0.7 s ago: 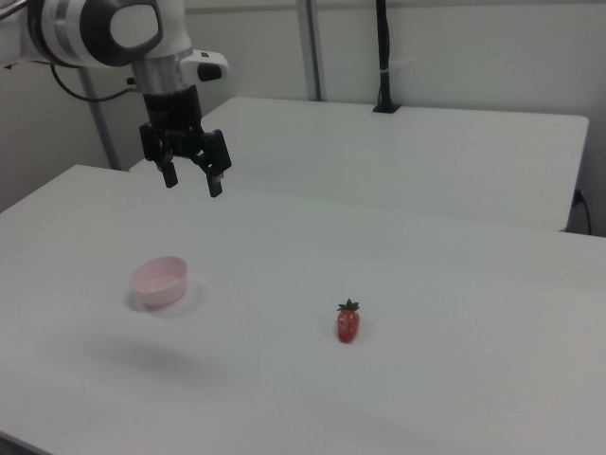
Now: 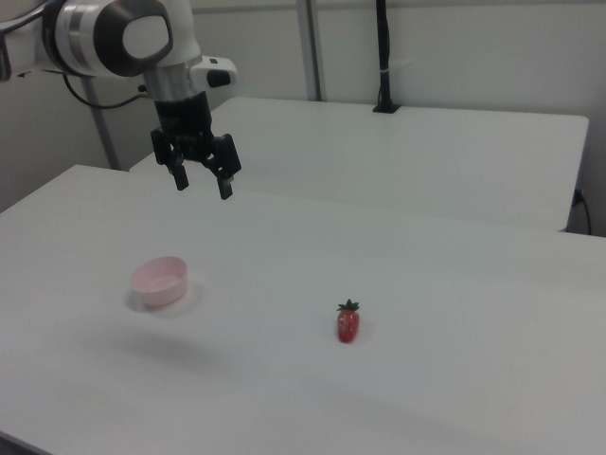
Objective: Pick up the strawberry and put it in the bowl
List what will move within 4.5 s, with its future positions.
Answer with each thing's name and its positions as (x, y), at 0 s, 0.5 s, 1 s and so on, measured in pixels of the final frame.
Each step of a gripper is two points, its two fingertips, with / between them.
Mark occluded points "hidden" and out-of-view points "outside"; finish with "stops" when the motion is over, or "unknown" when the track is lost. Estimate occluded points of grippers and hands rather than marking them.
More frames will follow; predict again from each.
red strawberry: (347, 322) (347, 322) (347, 322) (347, 322) (340, 315) (288, 271) (237, 227) (201, 226) (177, 256) (152, 285)
gripper: (227, 197)/(187, 189) (289, 234)/(245, 230) (347, 294)/(303, 291) (368, 320)/(325, 317) (361, 324)/(340, 323) (363, 290)/(342, 290) (282, 219)/(262, 218) (186, 231)/(167, 230) (183, 269)/(156, 268) (188, 259)/(151, 257)

